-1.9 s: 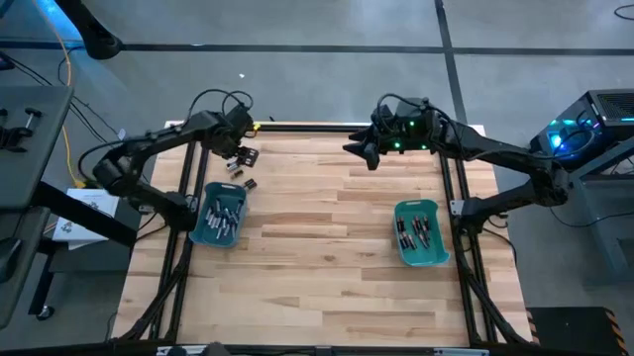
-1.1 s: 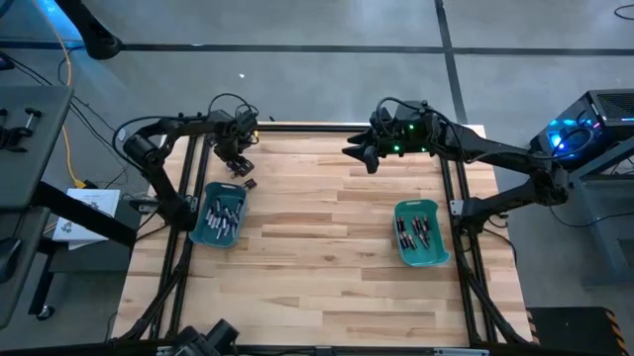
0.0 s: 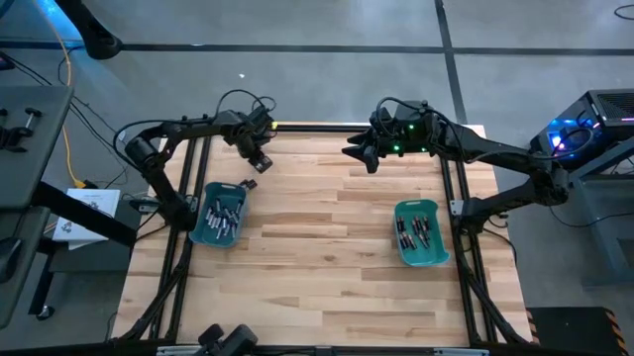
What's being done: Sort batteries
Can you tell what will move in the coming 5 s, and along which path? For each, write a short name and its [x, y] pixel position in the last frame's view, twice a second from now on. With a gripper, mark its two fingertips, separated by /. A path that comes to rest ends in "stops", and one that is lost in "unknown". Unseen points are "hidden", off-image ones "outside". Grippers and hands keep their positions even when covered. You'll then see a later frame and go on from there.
silver battery: [259, 166] [281, 166] hidden hidden hidden [296, 192] [301, 182] [324, 156] [326, 149] stops
silver battery: [261, 168] [283, 169] hidden hidden hidden [292, 189] stops
robot's left gripper: [254, 160]/[256, 163] [275, 157]/[278, 160] [295, 178]/[295, 188] [299, 185]/[302, 195] [297, 183]/[300, 192] [291, 183]/[293, 190] [294, 178]/[295, 179] [325, 156]/[325, 157] stops
robot's right gripper: [342, 150]/[347, 141] [341, 155]/[346, 145] [342, 155]/[346, 146] [342, 156]/[347, 147] [342, 155]/[347, 146] [342, 155]/[347, 146] [343, 176]/[348, 165] [335, 166]/[335, 157] [331, 150]/[332, 137] [321, 154]/[320, 149] [324, 152]/[323, 143]

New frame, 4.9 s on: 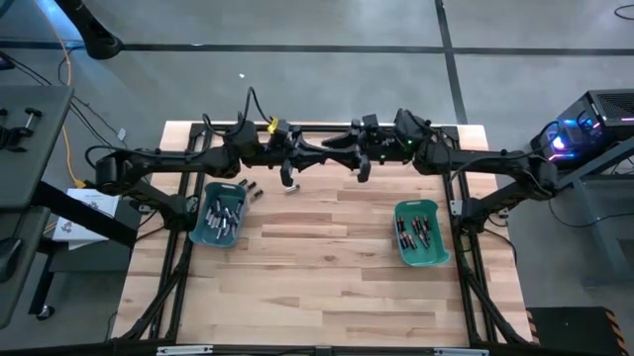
silver battery: [326, 151] [326, 153] [330, 155] [354, 178] [392, 216] [389, 205] [350, 150] [335, 146] [336, 145] [330, 151] [313, 167]
robot's left gripper: [328, 153]/[328, 155] [329, 158]/[329, 159] [329, 156]/[329, 159] [328, 161]/[328, 169] [327, 163]/[327, 171] [328, 161]/[328, 171] [337, 161]/[337, 178] [337, 151]/[338, 164] [339, 144]/[340, 151] [339, 147]/[339, 149] [313, 165]/[314, 168]
robot's right gripper: [322, 153]/[322, 146] [322, 156]/[322, 147] [323, 154]/[323, 152] [363, 166]/[364, 165] [404, 225]/[405, 225] [381, 204]/[382, 203] [349, 138]/[349, 138] [335, 137]/[334, 138] [336, 136]/[335, 136] [337, 137]/[335, 138] [352, 109]/[347, 110]

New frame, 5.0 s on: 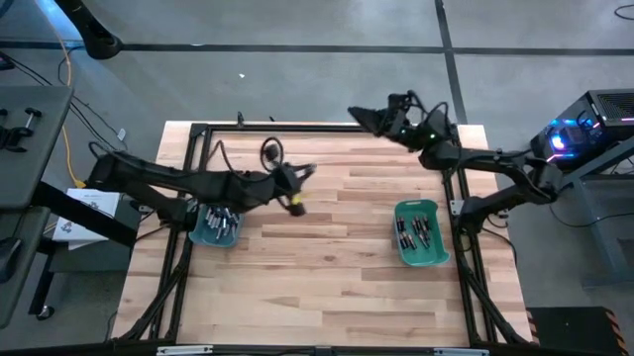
silver battery: [313, 167] hidden hidden hidden hidden [223, 225] stops
silver battery: hidden [292, 189] [292, 189] hidden hidden hidden hidden [279, 196] hidden hidden [217, 220]
robot's left gripper: [313, 165]/[314, 168] [234, 215]/[236, 216] [221, 223]/[223, 224] [219, 211]/[228, 216] [300, 160]/[304, 171] [295, 183]/[300, 191] [294, 188]/[295, 190] [272, 185]/[273, 187] [225, 215]/[226, 215] [227, 217]/[231, 218] [226, 210]/[234, 213]
robot's right gripper: [352, 109]/[347, 110] [353, 108]/[350, 108] [357, 112]/[351, 112] [355, 115]/[350, 114] [356, 117]/[350, 117] [356, 131]/[349, 130] [356, 131]/[349, 130] [352, 124]/[347, 123] [353, 116]/[349, 115] stops

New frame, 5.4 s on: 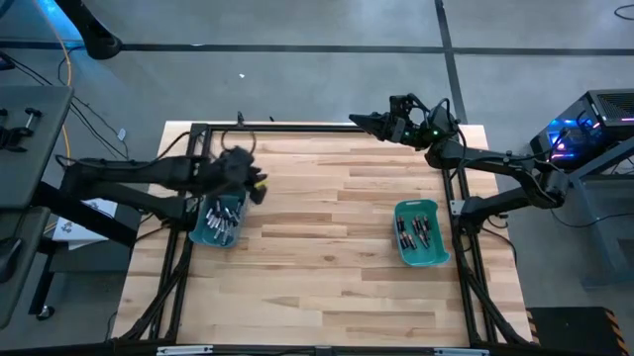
black and copper battery: hidden [257, 195] [257, 195] [263, 189] [295, 161] [323, 120] [325, 117] [332, 126] [370, 174] [408, 221] hidden
robot's left gripper: [261, 170]/[266, 175] [265, 185]/[273, 190] [258, 186]/[266, 193] [259, 192]/[260, 194] [298, 160]/[299, 161] [322, 106]/[322, 107] [323, 106]/[323, 107] [324, 108]/[324, 109] [325, 118]/[326, 123] [324, 126]/[326, 132] [324, 126]/[325, 132]
robot's right gripper: [353, 117]/[349, 116] [351, 125]/[347, 124] [352, 124]/[347, 123] [352, 124]/[347, 123] [353, 139]/[350, 137] [350, 150]/[352, 137] [324, 131]/[327, 119] [323, 120]/[324, 117] [346, 139]/[346, 138] [423, 221]/[423, 220] [436, 241]/[437, 240]

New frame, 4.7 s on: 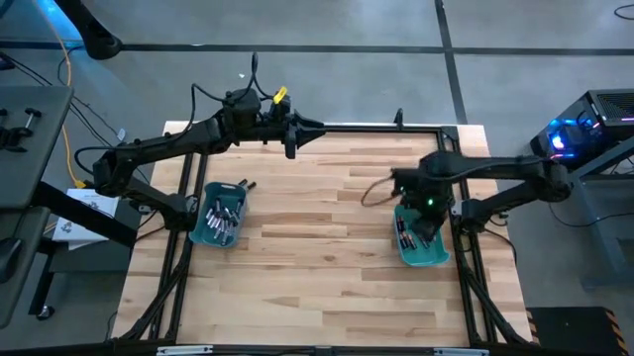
black and copper battery: [423, 240] hidden hidden hidden hidden hidden hidden [412, 228] stops
robot's left gripper: [324, 126]/[326, 132] [324, 125]/[325, 132] [323, 124]/[325, 131] [323, 122]/[325, 128] [323, 122]/[325, 128] [322, 122]/[325, 128] [284, 131]/[289, 136] [249, 158]/[258, 167] [245, 167]/[252, 175] [252, 174]/[254, 182] [250, 181]/[252, 186]
robot's right gripper: [429, 238]/[429, 238] [431, 232]/[431, 231] [408, 235]/[407, 235] [415, 234]/[414, 234] [427, 235]/[418, 230] [433, 229]/[425, 223] [412, 211]/[412, 201] [359, 149]/[365, 142] [356, 158]/[360, 149] [370, 149]/[374, 140] [372, 145]/[376, 137]

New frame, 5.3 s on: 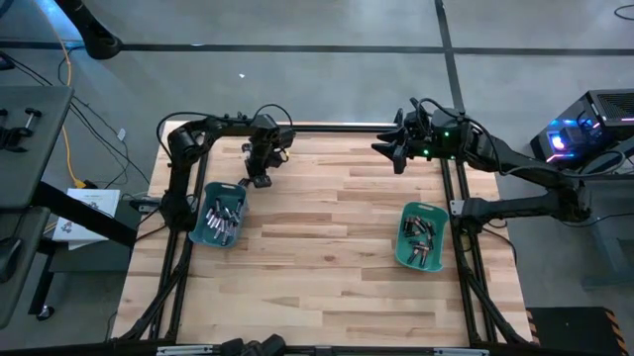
black and copper battery: [242, 183] [241, 182] [241, 181] [240, 179] [267, 165] [308, 147] [349, 128] [355, 127] stops
robot's left gripper: [251, 182]/[251, 183] [255, 172]/[256, 174] [234, 177]/[243, 185] [237, 181]/[242, 185] [269, 155]/[270, 156] [340, 114]/[340, 115] [356, 124]/[355, 125] stops
robot's right gripper: [372, 145]/[376, 137] [372, 145]/[376, 137] [372, 145]/[376, 137] [372, 145]/[376, 137] [380, 138]/[385, 130] [364, 144]/[367, 138] [351, 133]/[352, 122] [353, 132]/[353, 127] [352, 134]/[353, 133] [351, 138]/[352, 131] [352, 132]/[352, 130]

